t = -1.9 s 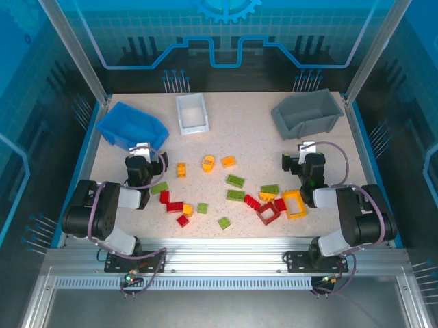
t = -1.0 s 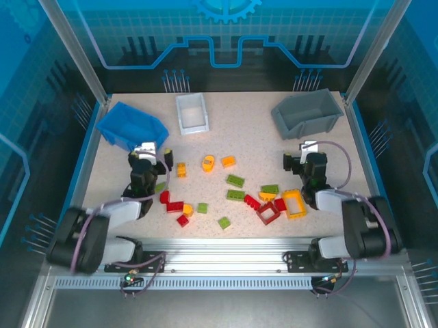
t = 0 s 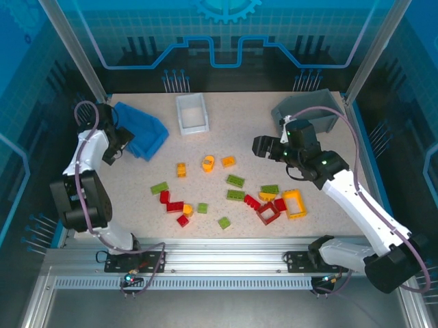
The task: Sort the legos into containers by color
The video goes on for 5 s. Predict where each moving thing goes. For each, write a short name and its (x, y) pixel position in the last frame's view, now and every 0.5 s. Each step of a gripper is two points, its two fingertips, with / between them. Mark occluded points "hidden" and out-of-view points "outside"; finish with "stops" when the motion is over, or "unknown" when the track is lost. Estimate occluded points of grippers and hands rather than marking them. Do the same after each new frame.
blue bin: (133, 131) (136, 130) (143, 126) (149, 116) (158, 112) (172, 113) (187, 116) (193, 123) (196, 126) stops
small white bin: (192, 113) (192, 113) (192, 113) (192, 113) (195, 114) (205, 115) (221, 123) (226, 134) (230, 138) stops
gray bin: (307, 113) (307, 113) (307, 113) (306, 114) (296, 114) (266, 112) (254, 117) (260, 129) (264, 133) stops
robot's left gripper: (114, 157)/(127, 141) (122, 149)/(130, 141) (127, 139)/(129, 137) (132, 124)/(135, 123) (139, 118)/(142, 117) (155, 115)/(157, 115) (170, 115)/(173, 115) (176, 124)/(178, 124) (178, 129)/(184, 129) (174, 124)/(184, 123) (174, 128)/(182, 128)
robot's right gripper: (257, 143)/(278, 146) (253, 145)/(273, 147) (293, 129)/(311, 139) (304, 117)/(320, 128) (308, 118)/(314, 121) (276, 110)/(279, 110) (266, 112)/(268, 111) (275, 128)/(277, 128) (273, 131)/(284, 131) (283, 125)/(298, 127) (287, 136)/(301, 138)

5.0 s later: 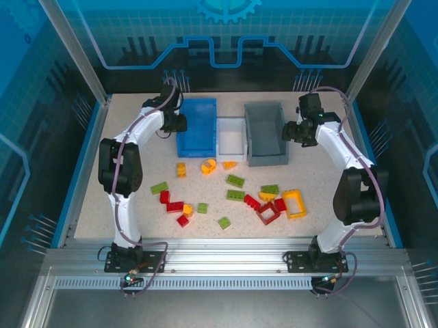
yellow lego window frame: (294, 204) (294, 204) (294, 204) (294, 204) (294, 204) (296, 186) (291, 169) (281, 153) (271, 138) (268, 132) (268, 132)
robot's left gripper: (174, 128)/(182, 128) (169, 131)/(178, 130) (185, 134)/(196, 132) (257, 203)/(267, 206) (264, 209)/(274, 212) (265, 205)/(275, 208) (242, 159)/(253, 159) (230, 151)/(241, 150) (199, 170)/(211, 168) (244, 205)/(252, 209) (250, 214)/(261, 214)
robot's right gripper: (287, 136)/(301, 138) (289, 138)/(303, 141) (287, 161)/(299, 164) (300, 197)/(308, 199) (298, 198)/(304, 201) (305, 193)/(305, 193) (283, 138)/(283, 138) (267, 121)/(269, 121) (267, 116)/(276, 117) (283, 173)/(293, 174) (299, 185)/(310, 187)

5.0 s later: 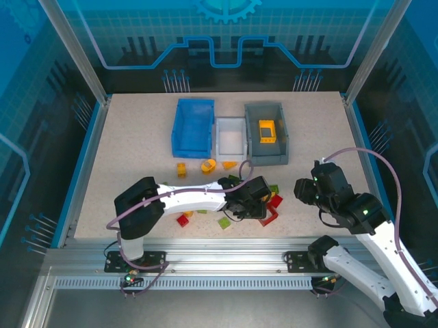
red lego window frame: (266, 215) (266, 215) (268, 215) (257, 199) (202, 134) (199, 127) (197, 123) stops
robot's left gripper: (250, 214)/(261, 214) (253, 218)/(262, 217) (259, 217)/(260, 217) (258, 207)/(258, 207) (194, 136)/(195, 136) (186, 119)/(187, 119) (185, 122)/(192, 121) (184, 129)/(195, 128) (180, 183)/(192, 181) (180, 184)/(192, 181) (188, 177)/(200, 174)
robot's right gripper: (299, 185)/(310, 187) (298, 186)/(309, 188) (294, 187)/(305, 189) (286, 198)/(296, 198) (247, 171)/(256, 168) (219, 136)/(229, 133) (222, 141)/(233, 139) (236, 174)/(251, 168) (226, 181)/(240, 171) (230, 183)/(237, 177) (231, 156)/(237, 152)

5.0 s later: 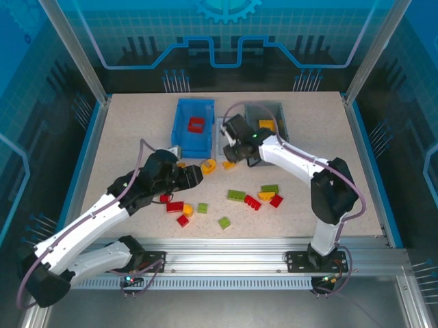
robot's left gripper: (188, 176)/(200, 173) (201, 163)/(214, 161) (203, 165)/(215, 163) (202, 166)/(214, 164) (196, 173)/(209, 171) (185, 181)/(198, 179) (184, 181)/(197, 179) (184, 181)/(197, 179) (184, 181)/(197, 179) (185, 182)/(197, 179) (189, 180)/(202, 178)
robot's right gripper: (231, 154)/(237, 151) (223, 130)/(232, 130) (222, 127)/(229, 127) (222, 121)/(230, 122) (221, 125)/(233, 125) (221, 167)/(240, 170) (220, 167)/(237, 172) (220, 161)/(235, 167) (225, 164)/(235, 168) (230, 169)/(236, 170) (233, 165)/(239, 166)

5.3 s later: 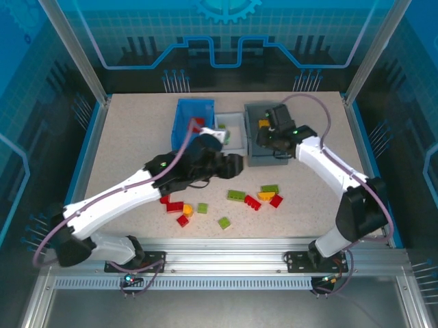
short red lego brick: (164, 197) (164, 197) (164, 197) (164, 197) (164, 197) (165, 198) (175, 176) (193, 139) (190, 142) (186, 139) (186, 139)
robot's left gripper: (226, 160)/(240, 161) (258, 147)/(273, 151) (249, 153)/(264, 156) (184, 173)/(198, 170) (155, 196)/(172, 191) (157, 195)/(170, 192) (162, 195)/(169, 193) (188, 138)/(195, 137) (184, 135)/(196, 134) (189, 134)/(203, 133) (187, 190)/(199, 187)
robot's right gripper: (261, 138)/(267, 140) (254, 124)/(259, 126) (252, 125)/(262, 128) (243, 127)/(256, 126) (201, 212)/(214, 198) (198, 208)/(212, 195) (198, 204)/(212, 192) (209, 146)/(227, 141) (214, 145)/(232, 141) (238, 173)/(256, 166) (231, 194)/(245, 180)

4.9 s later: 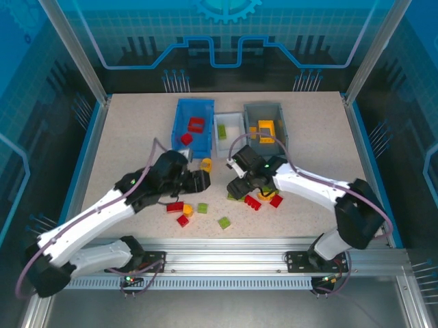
long green lego brick: (235, 195) (235, 195) (237, 191) (234, 158) (229, 134) (231, 140) stops
long red lego brick: (175, 207) (175, 207) (175, 207) (175, 207) (175, 207) (175, 207) (175, 207) (175, 207) (176, 206) (181, 186) (191, 139)
robot's left gripper: (194, 180)/(208, 178) (176, 194)/(189, 190) (177, 194)/(190, 190) (186, 178)/(200, 175) (198, 161)/(212, 159) (195, 163)/(209, 161) (168, 196)/(180, 188) (169, 212)/(177, 197) (172, 212)/(175, 199) (173, 197)/(175, 190) (187, 135)/(192, 131)
robot's right gripper: (234, 189)/(249, 177) (228, 200)/(239, 186) (231, 196)/(237, 189) (229, 147)/(235, 145) (226, 131)/(232, 130) (222, 132)/(233, 131) (206, 162)/(216, 154) (197, 213)/(204, 199) (196, 217)/(202, 203) (198, 208)/(206, 195) (208, 158)/(220, 151)

